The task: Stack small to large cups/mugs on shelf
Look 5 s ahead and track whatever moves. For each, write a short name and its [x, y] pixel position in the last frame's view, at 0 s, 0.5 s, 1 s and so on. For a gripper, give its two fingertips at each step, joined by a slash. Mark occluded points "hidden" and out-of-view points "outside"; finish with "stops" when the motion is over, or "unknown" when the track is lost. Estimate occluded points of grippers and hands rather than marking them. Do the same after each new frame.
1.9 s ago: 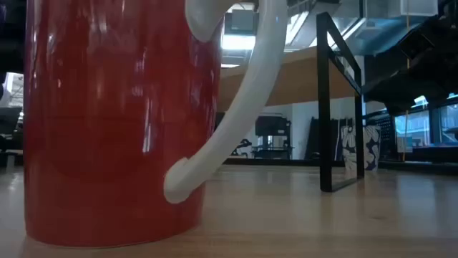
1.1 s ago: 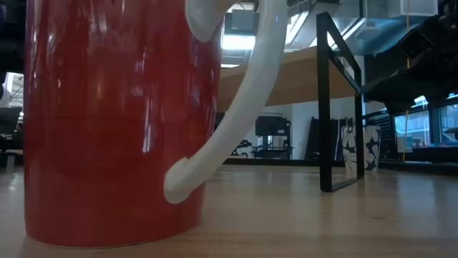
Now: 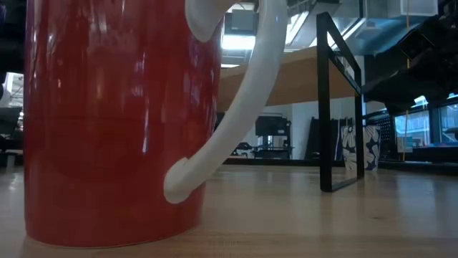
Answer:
left gripper: [68, 72]/[57, 72] [68, 72]/[57, 72] [68, 72]/[57, 72] [68, 70]/[57, 70] [57, 56]/[45, 59] [38, 34]/[25, 44] outside outside outside outside outside
right gripper: [361, 90]/[364, 98] [361, 90]/[364, 98] [361, 90]/[364, 98] [361, 90]/[364, 98] [369, 63]/[373, 73] [381, 18]/[388, 31] outside outside outside outside outside

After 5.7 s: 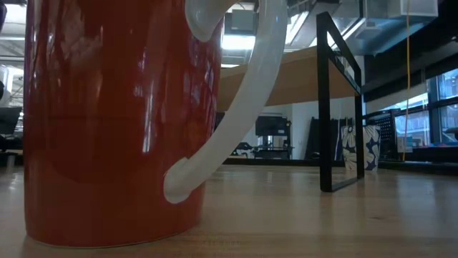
right gripper: outside outside outside outside outside outside [330, 7]/[336, 15] [341, 25]/[348, 30] [367, 46]/[375, 49] [347, 35]/[355, 39] [337, 34]/[344, 40]

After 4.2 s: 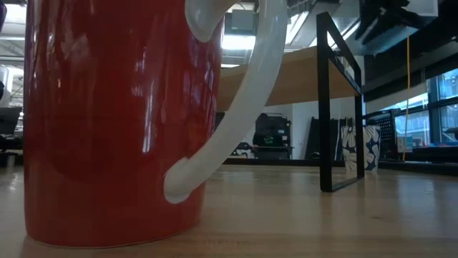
right gripper: [356, 39]/[363, 44] [341, 32]/[349, 37] [334, 36]/[341, 43] [327, 40]/[333, 49] [317, 34]/[324, 44] stops

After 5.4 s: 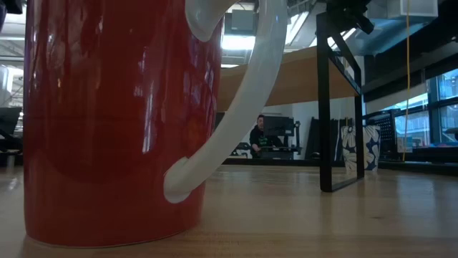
purple faceted cup: [2, 20] [4, 37] hidden hidden hidden hidden hidden hidden hidden hidden hidden
right gripper: [316, 33]/[323, 43] [316, 33]/[323, 43] [316, 33]/[323, 43] [318, 36]/[325, 45] [321, 39]/[326, 47] stops

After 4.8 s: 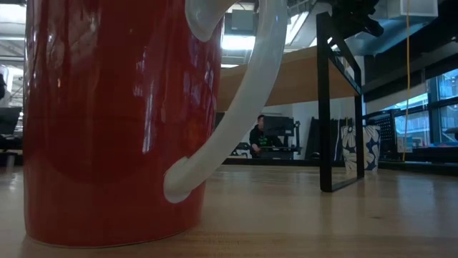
right gripper: [321, 39]/[326, 47] [324, 44]/[330, 51] [326, 45]/[332, 52] [330, 49]/[336, 54] outside outside outside outside outside outside outside

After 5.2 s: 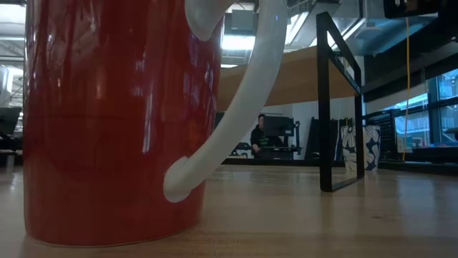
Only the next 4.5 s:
red mug with white handle: [132, 113] [132, 113] [132, 113] [132, 113] [133, 113] [135, 113] [136, 113] [123, 112] [152, 63] [223, 14]

